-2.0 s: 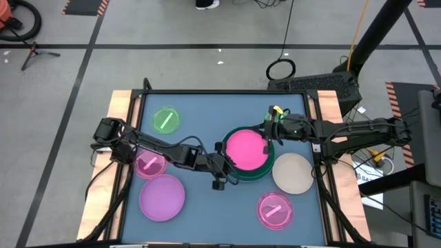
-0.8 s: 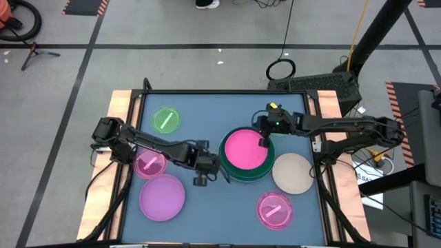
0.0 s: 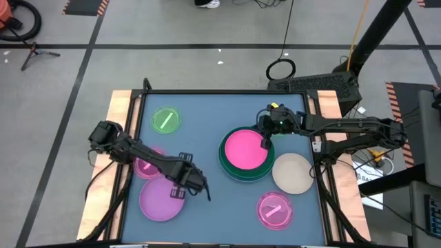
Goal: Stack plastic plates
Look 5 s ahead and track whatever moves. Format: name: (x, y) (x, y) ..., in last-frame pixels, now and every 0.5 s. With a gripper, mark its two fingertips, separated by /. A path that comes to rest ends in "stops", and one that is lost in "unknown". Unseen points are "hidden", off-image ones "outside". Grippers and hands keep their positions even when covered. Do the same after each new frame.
purple plastic plate: (162, 198) (162, 198) (163, 199) (171, 201) (194, 184) (218, 154) (232, 140) (238, 141) (239, 144) (242, 145) (245, 147)
robot's left gripper: (185, 174)/(184, 179) (179, 175)/(176, 184) (177, 179)/(175, 184) (179, 182)/(179, 182) (190, 163)/(190, 163) (210, 134)/(210, 135) (217, 124)/(217, 124) (222, 126)/(222, 126) (222, 128)/(223, 128) stops
robot's right gripper: (251, 127)/(251, 126) (251, 127)/(251, 126) (251, 126)/(251, 126) (251, 126)/(251, 126) (251, 126)/(251, 126) (251, 126)/(251, 126) (261, 125)/(261, 125) (264, 130)/(264, 130) stops

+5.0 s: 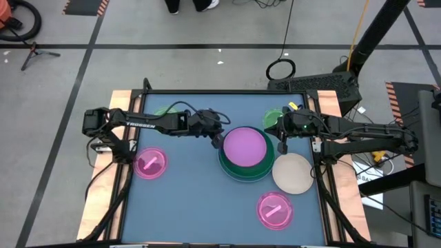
beige plastic plate: (293, 174) (293, 174) (293, 174) (293, 174) (293, 174) (293, 174) (293, 174) (295, 171) (297, 168) (286, 152) (268, 140)
robot's left gripper: (221, 127)/(224, 130) (221, 134)/(223, 138) (199, 129)/(201, 134) (184, 122)/(187, 127) stops
robot's right gripper: (264, 130)/(264, 130) (264, 129)/(264, 129) (263, 149)/(263, 149) (287, 168)/(287, 168) (299, 180)/(299, 176) (296, 195)/(296, 188) (298, 196)/(298, 190) (298, 194)/(298, 193) (299, 190)/(299, 189) (289, 169)/(289, 168) (269, 159)/(269, 159)

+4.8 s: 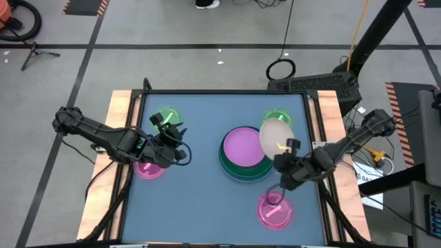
beige plastic plate: (277, 140) (255, 139) (246, 143) stops
robot's right gripper: (277, 161)/(277, 160) (261, 159)/(261, 159) (255, 160)/(254, 160) (253, 162)/(252, 159) (258, 168)/(258, 164) (270, 193)/(270, 189) (275, 192)/(275, 188) (279, 150)/(281, 147) (270, 120)/(273, 118) (282, 109)/(285, 108) (284, 110)/(290, 108)

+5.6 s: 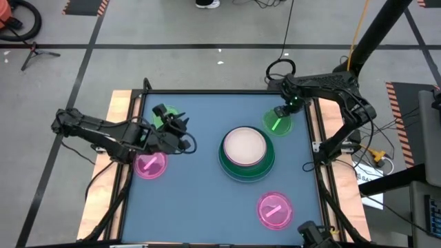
translucent green plate: (277, 123) (274, 124) (266, 115) (259, 108) (249, 126) (244, 146) stops
robot's left gripper: (186, 112)/(189, 117) (186, 113)/(190, 118) (186, 113)/(190, 118) (186, 113)/(190, 118) (186, 113)/(190, 118) (186, 113)/(190, 118) (193, 127)/(195, 132) (199, 138)/(200, 143) (184, 125)/(186, 128) (176, 124)/(180, 127) (176, 124)/(180, 126)
robot's right gripper: (283, 115)/(289, 112) (280, 112)/(281, 112) (279, 107)/(279, 107) (272, 96)/(272, 96) (260, 117)/(260, 117) (256, 126)/(258, 124) (253, 135)/(255, 132) (251, 152)/(252, 148) (252, 155)/(252, 150) (257, 148)/(258, 144) (257, 149)/(257, 145)

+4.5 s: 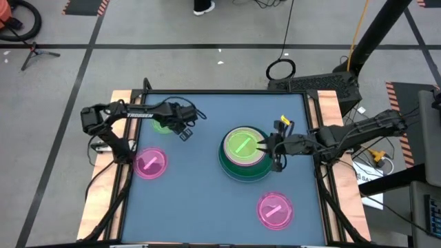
translucent green plate: (165, 120) (165, 120) (166, 120) (166, 120) (178, 116) (208, 128) (240, 145) (241, 144) (247, 139) stops
robot's left gripper: (176, 124)/(180, 127) (176, 124)/(180, 126) (175, 124)/(178, 126) (178, 126)/(178, 126) (184, 125)/(184, 125) (218, 151)/(218, 151) (231, 160)/(231, 160) (235, 154)/(235, 157) (227, 153)/(226, 158) (214, 145)/(214, 150) (206, 143)/(206, 148)
robot's right gripper: (257, 148)/(258, 144) (257, 149)/(257, 145) (257, 149)/(257, 145) (257, 149)/(257, 145) (257, 149)/(257, 145) (257, 149)/(257, 144) (257, 149)/(257, 145) (257, 149)/(257, 145) (257, 149)/(258, 145) (254, 135)/(255, 132) (246, 136)/(246, 135)

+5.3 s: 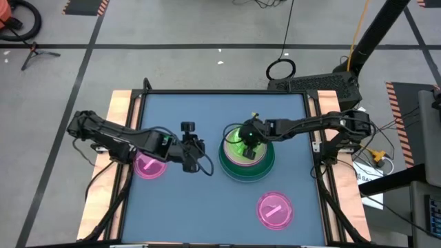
translucent pink plate: (275, 210) (275, 210) (275, 210) (275, 210) (275, 210) (275, 210) (275, 210) (275, 210) (275, 211) (273, 212) (264, 212)
robot's left gripper: (203, 141)/(204, 146) (196, 138)/(197, 143) (193, 136)/(194, 141) stops
robot's right gripper: (241, 140)/(241, 140) (240, 140)/(241, 140) (237, 146)/(237, 146) (237, 147)/(237, 147) (249, 166)/(249, 166) (265, 179)/(265, 179) (274, 193)/(275, 186) (273, 195)/(273, 188) (270, 197)/(270, 191) (270, 194)/(270, 194) (265, 195)/(265, 195)

